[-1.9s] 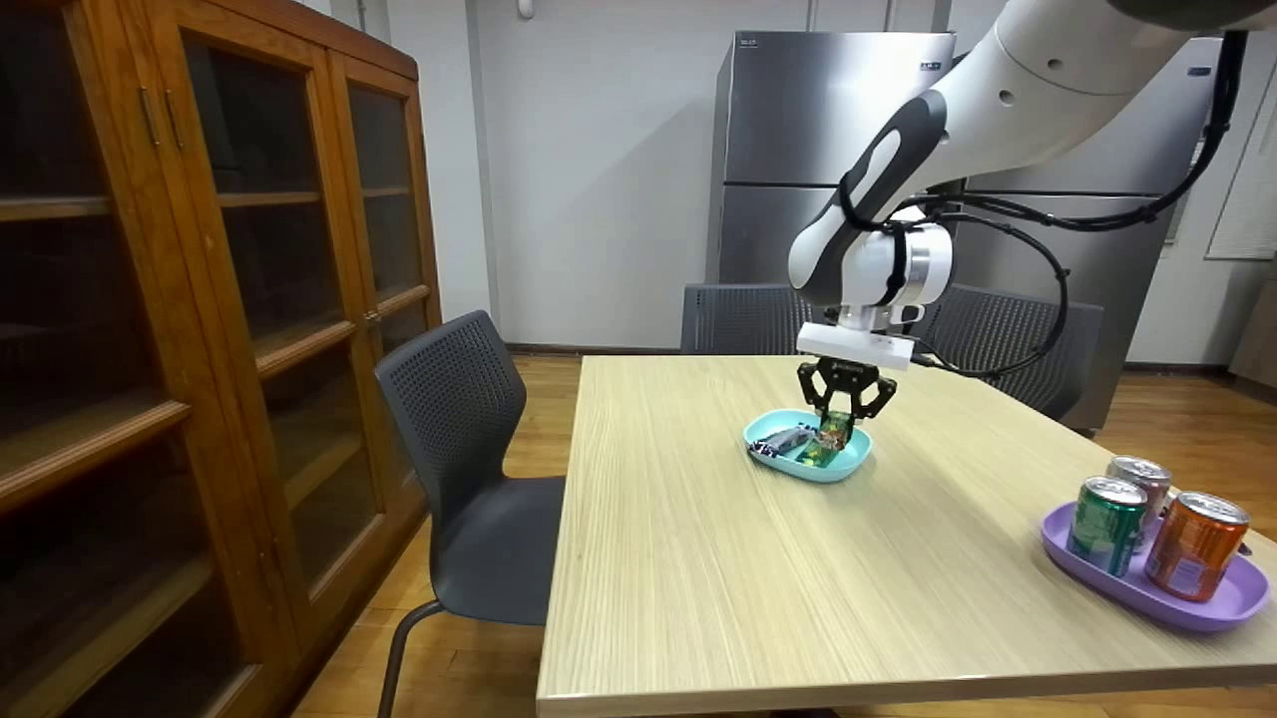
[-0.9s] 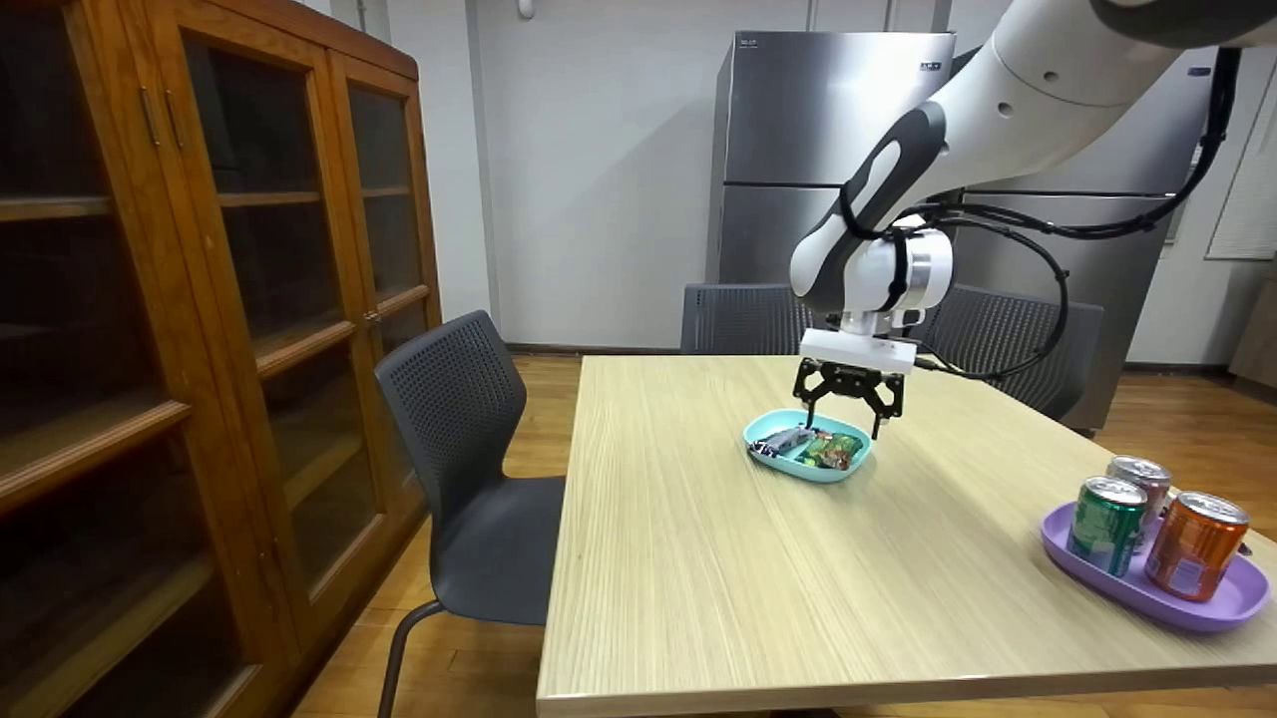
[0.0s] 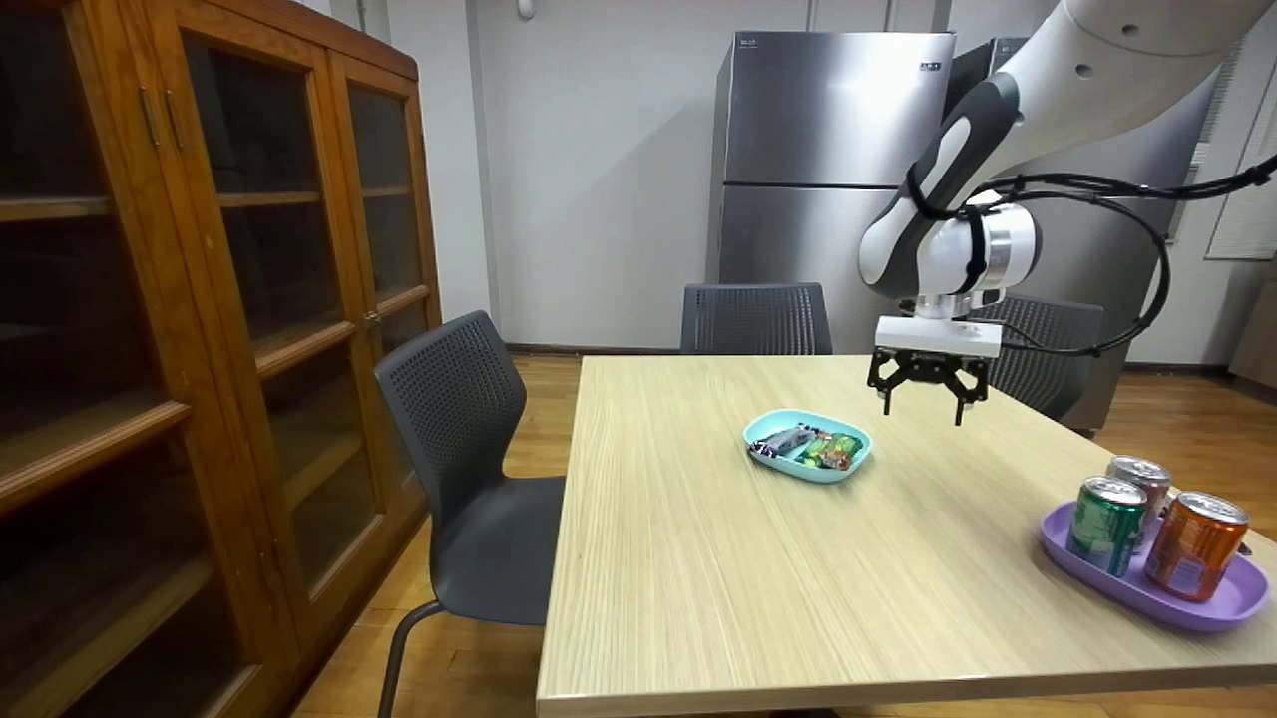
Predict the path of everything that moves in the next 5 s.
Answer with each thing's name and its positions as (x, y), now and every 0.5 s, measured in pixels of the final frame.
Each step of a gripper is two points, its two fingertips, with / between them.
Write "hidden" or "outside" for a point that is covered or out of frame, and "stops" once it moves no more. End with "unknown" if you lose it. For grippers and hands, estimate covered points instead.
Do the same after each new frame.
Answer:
purple snack bar: (1205, 527) (1205, 527) (1205, 527) (1205, 527) (1205, 527) (1205, 527) (1205, 527) (1205, 527) hidden hidden (1117, 435)
gripper: (955, 421)/(890, 414) (1007, 425)/(937, 417) (1096, 428)/(1019, 421) (1180, 437)/(1094, 430) (1225, 452)/(1136, 447) (1233, 478)/(1146, 476) (1228, 499)/(1144, 498) (1215, 504)/(1143, 504) (1167, 517)/(1142, 516) (1152, 483)/(1140, 483) (1107, 422)/(1096, 423)

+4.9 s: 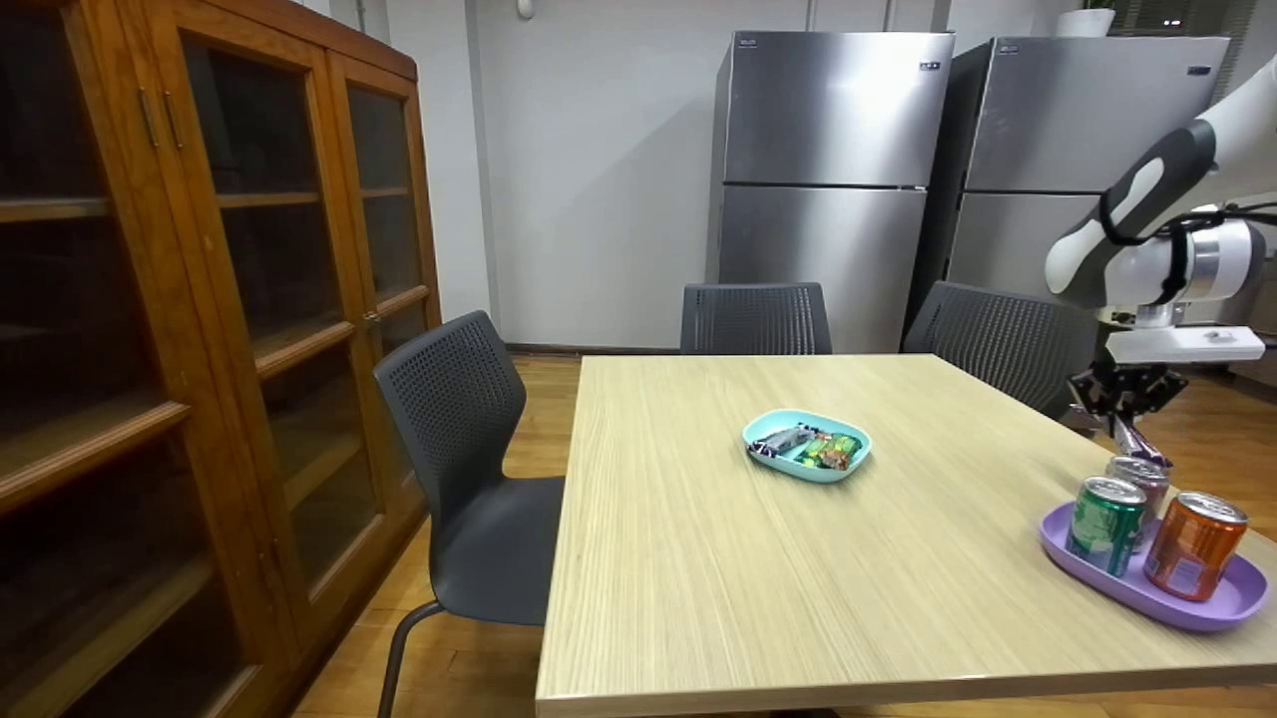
purple snack bar: (1137, 445) (1063, 411) (991, 409) (932, 409) (878, 412) (836, 414) (816, 418) (807, 422) (800, 437) stops
gripper: (1123, 436)/(1112, 437) (1052, 404)/(1041, 405) (983, 405)/(973, 405) (927, 406)/(917, 406) (873, 411)/(863, 410) (836, 414)/(826, 413) (819, 417)/(810, 416) (813, 421)/(803, 419) (821, 421)/(792, 413) (837, 412)/(783, 398) (856, 398)/(800, 387)

